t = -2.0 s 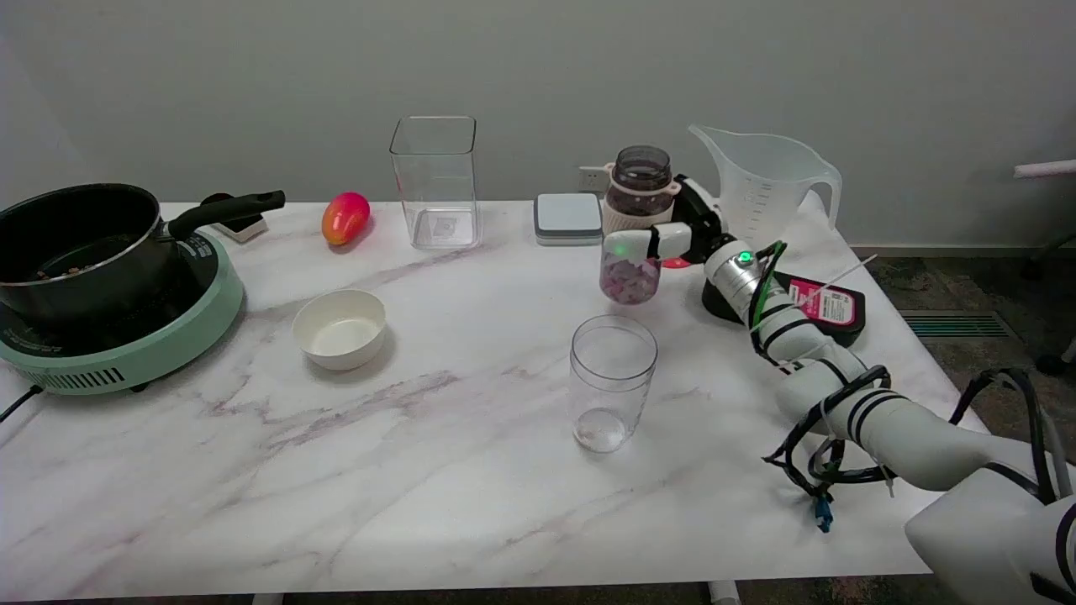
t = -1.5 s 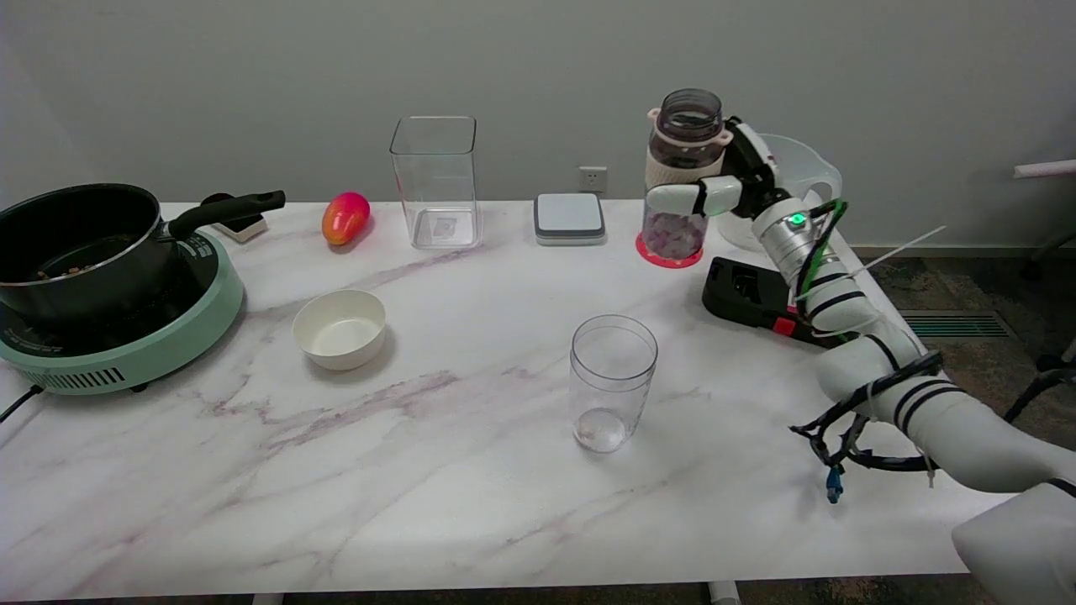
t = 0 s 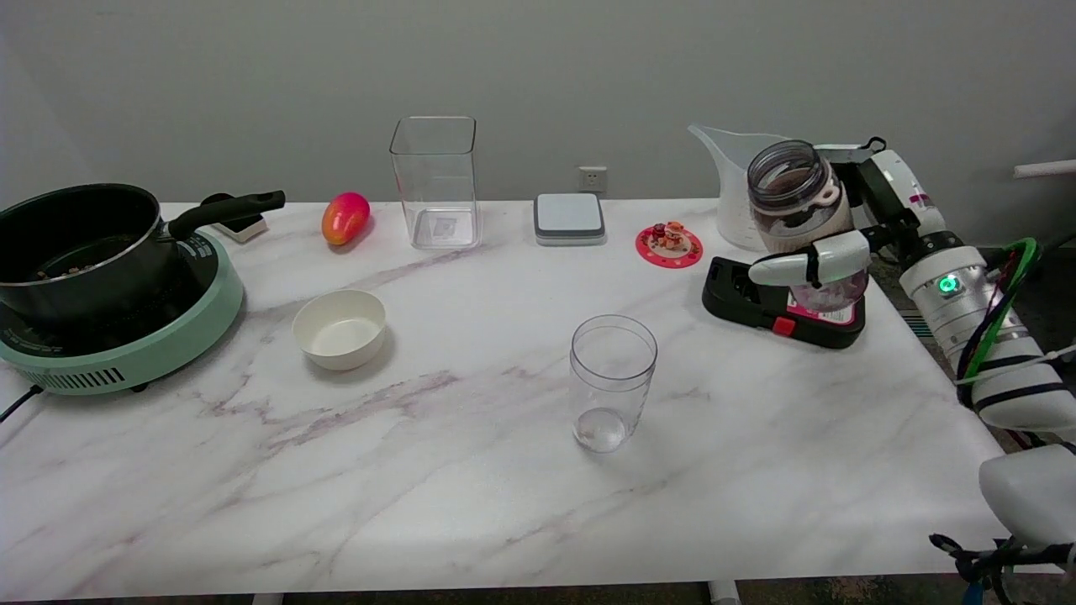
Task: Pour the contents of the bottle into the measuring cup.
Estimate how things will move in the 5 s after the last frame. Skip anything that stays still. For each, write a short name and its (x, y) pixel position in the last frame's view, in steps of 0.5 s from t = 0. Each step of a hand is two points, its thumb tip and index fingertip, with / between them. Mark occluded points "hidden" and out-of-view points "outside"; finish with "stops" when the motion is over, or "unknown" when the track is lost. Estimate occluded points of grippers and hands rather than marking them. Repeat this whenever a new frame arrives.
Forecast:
clear bottle with beige sleeve: (809, 229) (780, 247) (772, 249) (765, 253) (756, 262) (738, 278) (724, 282) (723, 278) (731, 272) stops
right robot hand: (750, 272)/(768, 185) (718, 304)/(740, 203) (710, 313)/(733, 203) (708, 325)/(726, 205) (700, 336)/(714, 216) (687, 351)/(692, 238) (678, 356)/(670, 244) (684, 351)/(665, 243) (695, 344)/(670, 239) stops

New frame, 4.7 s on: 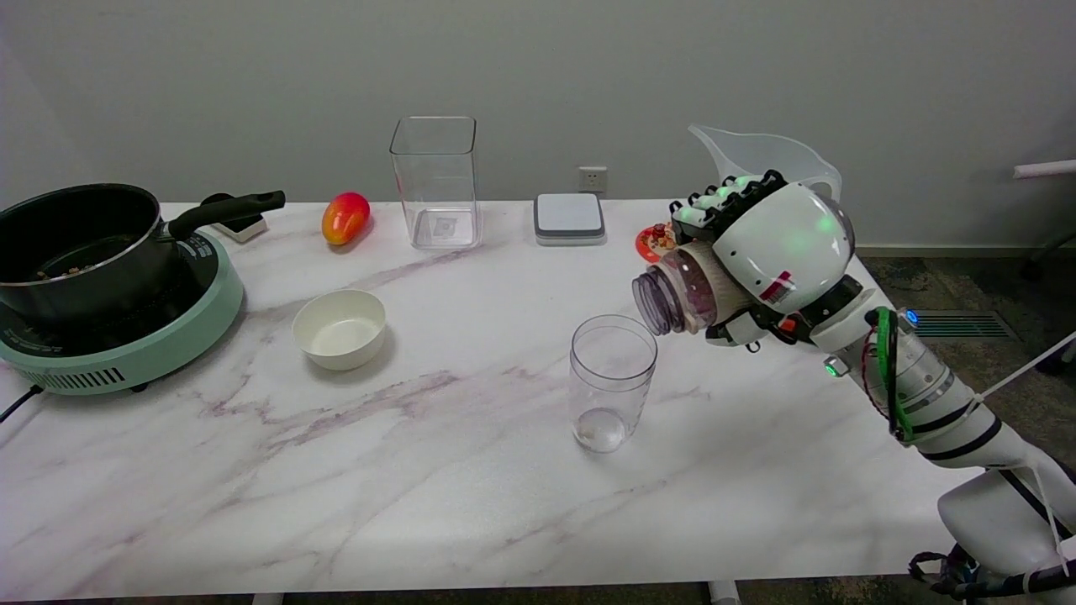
clear bottle with beige sleeve: (740, 264) (729, 265) (718, 267) (720, 258) (728, 243) (726, 236) (717, 235) (711, 241) (710, 246) (708, 244) (702, 241)
right robot hand: (704, 336)/(671, 235) (695, 338)/(657, 238) (685, 341)/(643, 240) (687, 333)/(640, 233) (696, 319)/(640, 221) (696, 311)/(635, 216) (689, 311)/(625, 217) (684, 316)/(615, 226) (683, 320)/(612, 233) (681, 320)/(608, 233) (676, 320)/(599, 233)

